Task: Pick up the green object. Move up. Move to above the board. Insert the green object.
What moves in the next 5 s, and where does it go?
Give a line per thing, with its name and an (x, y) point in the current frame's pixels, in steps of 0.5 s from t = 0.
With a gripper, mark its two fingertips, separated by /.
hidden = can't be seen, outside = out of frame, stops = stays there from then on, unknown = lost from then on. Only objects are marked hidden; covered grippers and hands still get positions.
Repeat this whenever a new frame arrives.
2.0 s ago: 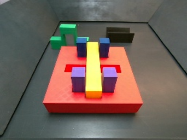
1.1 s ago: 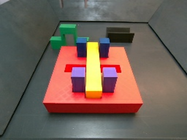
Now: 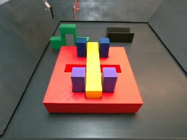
green arch-shaped block: (69, 37) (69, 37) (69, 37) (69, 37) (69, 37) (69, 37) (69, 36) (68, 36) (68, 36) (68, 31) (68, 27)
gripper: (74, 18)/(53, 18) (75, 18)/(54, 19) (76, 20)/(55, 20) (79, 23)/(58, 23) (75, 28)/(55, 28) (77, 31)/(58, 30) (77, 31)/(57, 30) (72, 30)/(63, 30) (72, 32)/(63, 31) (73, 31)/(65, 30) (72, 21)/(63, 21)

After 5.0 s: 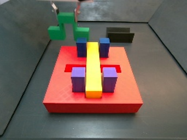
green arch-shaped block: (68, 27) (69, 10) (75, 3) (89, 0) (93, 0) (106, 8) (101, 26) (101, 38) (102, 39) (100, 41) (98, 42)
gripper: (72, 21)/(63, 21) outside outside outside outside outside (109, 15)/(92, 16) (109, 30)/(93, 30) (109, 28)/(94, 29) (108, 29)/(92, 31) (105, 31)/(89, 33)

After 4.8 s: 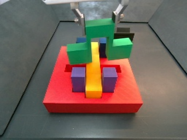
green arch-shaped block: (100, 42) (95, 42) (92, 43) (94, 44) (97, 44) (98, 44) (93, 45) (93, 46) (94, 47) (94, 47) (94, 49)
gripper: (106, 31)/(90, 32) (99, 32)/(84, 34) (100, 33)/(84, 34) (100, 34)/(84, 35) (104, 34)/(89, 35) (106, 33)/(91, 35) (99, 34)/(83, 36) (98, 35)/(83, 37) (100, 37)/(85, 38) (101, 38)/(86, 39) (100, 41)/(85, 41)

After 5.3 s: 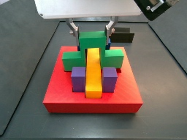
gripper: (99, 42)/(85, 43) (100, 42)/(85, 43) (100, 42)/(86, 42) (100, 44)/(86, 44) (101, 44)/(87, 44) (101, 44)/(87, 44) (102, 44)/(87, 44) (101, 44)/(87, 44) (99, 46)/(85, 46) (99, 46)/(84, 47) (99, 47)/(84, 47)

